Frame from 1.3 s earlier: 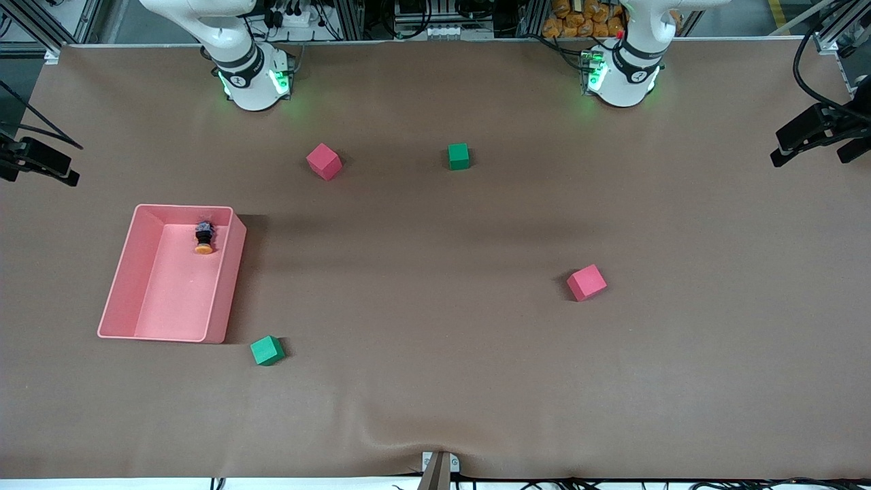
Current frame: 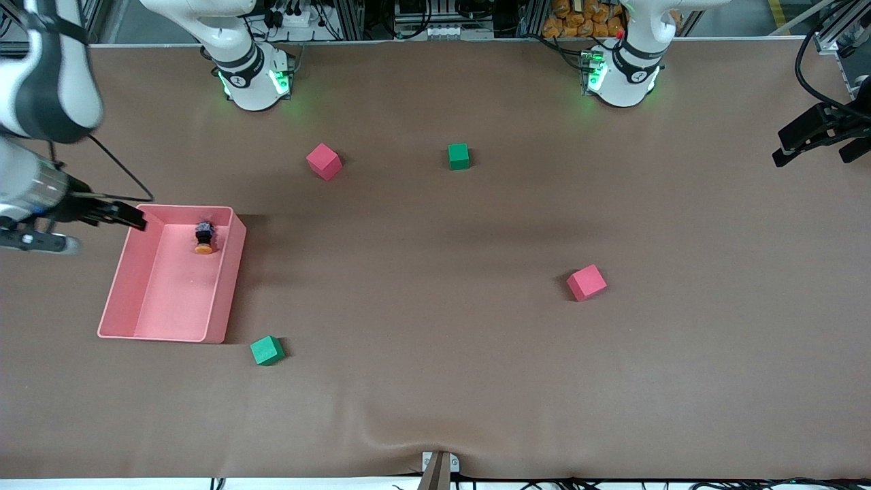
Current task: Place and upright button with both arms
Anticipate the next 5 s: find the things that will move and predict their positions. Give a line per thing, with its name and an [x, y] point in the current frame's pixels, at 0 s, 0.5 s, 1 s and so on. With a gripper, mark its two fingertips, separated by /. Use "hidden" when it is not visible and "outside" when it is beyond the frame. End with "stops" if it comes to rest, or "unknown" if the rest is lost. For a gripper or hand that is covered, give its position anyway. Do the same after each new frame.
black push button with orange cap: [204, 237] [204, 237] [204, 237] [204, 237] [203, 237] [202, 238] [201, 238] [186, 245] [163, 255] [206, 257] [323, 252]
robot's right gripper: [97, 221]/[140, 225] [144, 236]/[181, 240] [170, 237]/[204, 240] [180, 234]/[212, 237] [185, 232]/[217, 236] [186, 232]/[218, 236] [194, 235]/[210, 236] [190, 241]/[206, 242] [155, 256]/[173, 255] [188, 262]/[207, 257] [303, 258]/[322, 253]

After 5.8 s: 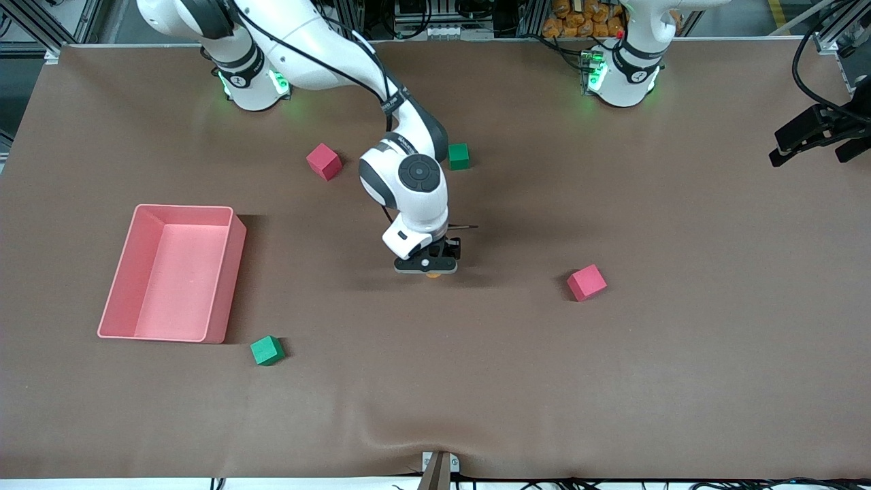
robot's left gripper: [775, 162]/[837, 157] [757, 154]/[819, 150] [729, 171]/[786, 169] [691, 167]/[748, 169] [586, 199]/[633, 209] [512, 226]/[555, 227] [448, 236]/[487, 231] [426, 248]/[462, 244] [420, 256]/[454, 251] [421, 265]/[454, 261] [423, 264]/[448, 260]
robot's right gripper: [422, 263]/[438, 263] [425, 258]/[451, 261] [417, 267]/[453, 272] [356, 284]/[396, 287] [259, 275]/[301, 274] [179, 258]/[223, 259] [105, 236]/[149, 233] [88, 223]/[135, 218] [32, 188]/[87, 185] [29, 166]/[84, 167] [26, 166]/[81, 168]

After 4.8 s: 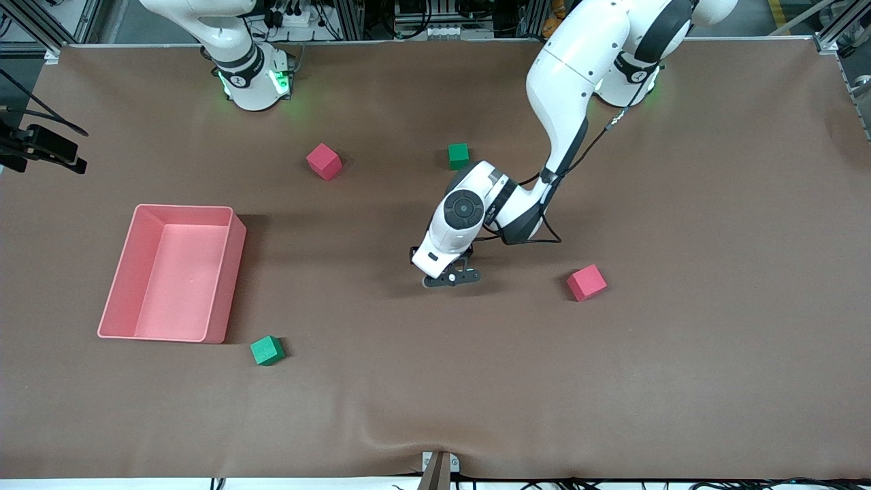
black push button with orange cap: [437, 267] [437, 266] [437, 265] [433, 258] [450, 250] [447, 246] [444, 242] stops
robot's left gripper: [420, 263]/[450, 259] [428, 265]/[446, 263] [423, 266]/[439, 264] [420, 259]/[435, 254] [437, 251]/[451, 243] [431, 236]/[446, 227] [429, 245]/[444, 238] [434, 246]/[448, 239] [437, 246]/[452, 239] [430, 247]/[458, 234] [421, 232]/[452, 217]

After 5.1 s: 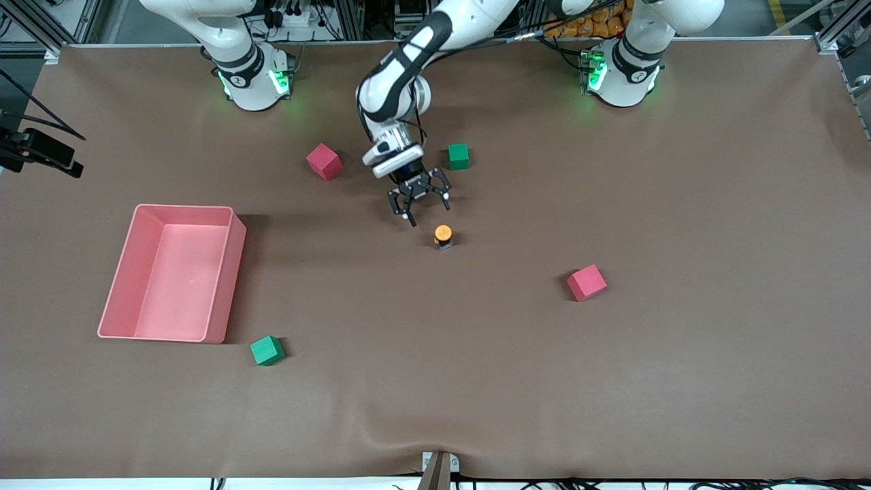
robot's left gripper: [418, 227]/[449, 212] [412, 210]/[446, 193] [427, 210]/[467, 194] [495, 204]/[547, 193] [592, 174]/[652, 171] [715, 178]/[774, 179] [710, 164]/[769, 167] [731, 164]/[789, 167] [726, 155]/[785, 159] [729, 151]/[787, 155] [731, 158]/[790, 163]

